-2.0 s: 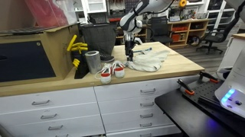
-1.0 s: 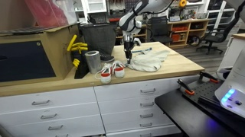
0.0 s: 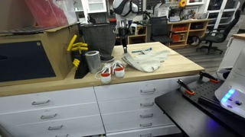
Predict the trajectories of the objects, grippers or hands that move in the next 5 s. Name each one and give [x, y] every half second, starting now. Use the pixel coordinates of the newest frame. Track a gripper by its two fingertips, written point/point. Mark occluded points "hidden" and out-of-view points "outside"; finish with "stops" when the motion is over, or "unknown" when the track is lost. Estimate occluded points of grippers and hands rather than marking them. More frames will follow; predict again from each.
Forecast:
gripper: [126, 53]/[125, 53] [127, 53]/[128, 50] [131, 49]/[131, 49] [143, 52]/[141, 55] [152, 48]/[147, 53] [163, 50]/[155, 57] [169, 54]/[159, 60] [167, 58]/[156, 63] [162, 61]/[151, 65] [162, 64]/[153, 67] [159, 66]/[157, 67]

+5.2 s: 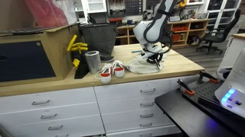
gripper: [159, 66]/[158, 66] [162, 66]/[162, 67] [170, 62]/[165, 65] [168, 56]/[158, 62] [160, 52]/[150, 56] [154, 51]/[145, 53] [147, 51]/[140, 52] [143, 52]/[141, 53] [140, 54]/[140, 54] [139, 54]/[139, 54] [131, 54]/[130, 54]

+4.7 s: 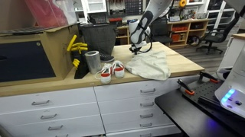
gripper: [136, 54]/[136, 54] [127, 54]/[126, 55] [128, 45]/[123, 47] [133, 41]/[125, 43] [143, 43]/[134, 45] [148, 51]/[141, 53] [149, 60]/[146, 61] [150, 65]/[150, 66] [150, 69]/[150, 69] [153, 70]/[153, 70] [162, 70]/[162, 70]

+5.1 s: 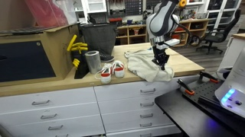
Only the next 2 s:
gripper: [163, 70]/[163, 70] [160, 62]/[156, 63] [155, 46]/[145, 49] [153, 38]/[144, 42] [154, 33]/[145, 37]

